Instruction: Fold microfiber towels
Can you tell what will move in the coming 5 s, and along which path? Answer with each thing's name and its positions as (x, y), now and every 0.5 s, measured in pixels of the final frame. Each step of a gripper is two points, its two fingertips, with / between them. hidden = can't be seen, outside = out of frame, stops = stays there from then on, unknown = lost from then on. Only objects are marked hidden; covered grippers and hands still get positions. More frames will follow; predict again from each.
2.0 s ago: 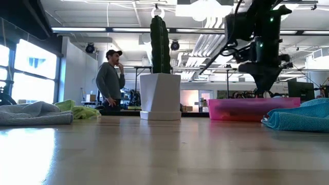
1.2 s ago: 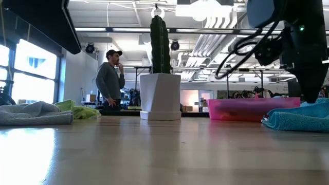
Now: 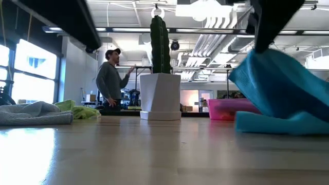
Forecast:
blue microfiber towel: (285, 97) (282, 80) (285, 71) (283, 69) (276, 68) (270, 67) (266, 68) (264, 70) (251, 69) (224, 65) (195, 61)
robot's left gripper: (97, 41)/(96, 43) outside outside outside outside outside (210, 11)/(210, 11) (209, 9)/(209, 9) (197, 6)/(197, 6) outside outside
robot's right gripper: (259, 55)/(259, 55) (279, 14)/(279, 14) outside outside outside outside outside outside outside outside outside

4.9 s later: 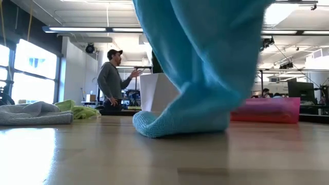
blue microfiber towel: (202, 62) (167, 58) (149, 55) (154, 55) (159, 55) (152, 71) (145, 86) (143, 99) (146, 108) (150, 118) (149, 121)
robot's left gripper: outside outside outside outside outside outside outside (94, 60)/(94, 60) (102, 92)/(102, 92) (107, 97)/(107, 97) (103, 101)/(103, 101)
robot's right gripper: outside outside outside outside outside (276, 25)/(276, 25) (308, 52)/(308, 52) (218, 76)/(218, 76) (205, 107)/(205, 107) (197, 108)/(197, 108) (197, 109)/(193, 107)

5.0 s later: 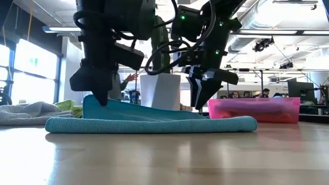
robot's left gripper: (103, 101)/(103, 101) (103, 95)/(103, 100) (87, 73)/(84, 79) (101, 71)/(98, 73) (101, 92)/(97, 94) (98, 122)/(94, 125) (84, 130)/(81, 131) (85, 130)/(84, 130) (90, 128)/(90, 128) (92, 127)/(92, 127) (98, 111)/(97, 111)
robot's right gripper: (197, 109)/(193, 107) (225, 108)/(219, 106) (236, 77)/(232, 78) (247, 95)/(246, 99) (250, 99)/(251, 103) (235, 99)/(240, 103) (219, 119)/(229, 124) (210, 120)/(221, 128) (204, 123)/(214, 132) (208, 127)/(209, 128) (217, 128)/(217, 128)

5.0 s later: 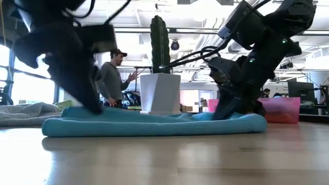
blue microfiber towel: (154, 124) (191, 122) (233, 115) (241, 107) (221, 107) (210, 109) (210, 121) (210, 120) (209, 120) stops
robot's left gripper: (98, 111)/(97, 111) (92, 113)/(89, 114) (83, 114)/(83, 116) (100, 107)/(102, 107) (107, 102)/(108, 104) (104, 102)/(105, 103) (105, 102)/(106, 103) (103, 103)/(105, 104) (106, 101)/(108, 102) (145, 84)/(147, 85) (160, 101)/(162, 101)
robot's right gripper: (217, 128)/(217, 128) (233, 128)/(233, 128) (261, 111)/(261, 111) (242, 79)/(242, 79) (194, 92)/(194, 92) (172, 100)/(176, 100) (187, 76)/(190, 73) (196, 115)/(198, 112) (235, 82)/(229, 84) (261, 98)/(257, 96) (242, 131)/(245, 131)

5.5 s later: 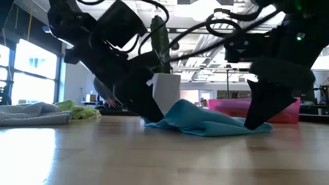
blue microfiber towel: (206, 121) (205, 122) (205, 122) (203, 123) (200, 125) (198, 125) stops
robot's left gripper: (159, 127)/(161, 128) (164, 110)/(170, 103) (181, 96)/(186, 95) (162, 125)/(164, 126) (152, 126)/(160, 124) (154, 123)/(162, 120) (157, 121)/(165, 118) (160, 119)/(168, 116) (168, 113)/(176, 108) (184, 97)/(192, 93) (184, 98)/(192, 94)
robot's right gripper: (249, 133)/(251, 130) (244, 123)/(244, 118) (250, 95)/(250, 94) (276, 104)/(279, 105) (266, 105)/(271, 105) (263, 118)/(266, 116) (253, 99)/(256, 99) (245, 93)/(253, 106) (233, 98)/(243, 112) (227, 111)/(238, 126) (213, 116)/(224, 133)

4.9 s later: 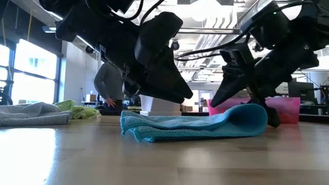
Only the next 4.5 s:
blue microfiber towel: (197, 125) (198, 124) (201, 121) (210, 115) (222, 106) (234, 97) (243, 93) (246, 96) (249, 100) (251, 102)
robot's left gripper: (184, 98)/(192, 94) (179, 103)/(186, 100) (166, 100)/(171, 97) (149, 65)/(154, 60) (146, 64)/(150, 60) (139, 71)/(142, 69) (131, 70)/(133, 70) (129, 69)/(132, 69) (117, 79)/(121, 82) (60, 92)/(61, 97)
robot's right gripper: (216, 116)/(229, 135) (219, 132)/(223, 136) (219, 126)/(219, 126) (209, 101)/(209, 101) (211, 77)/(211, 77) (243, 82)/(243, 82) (264, 80)/(264, 80) (261, 81)/(268, 78) (265, 80)/(270, 76) (235, 71)/(237, 70)

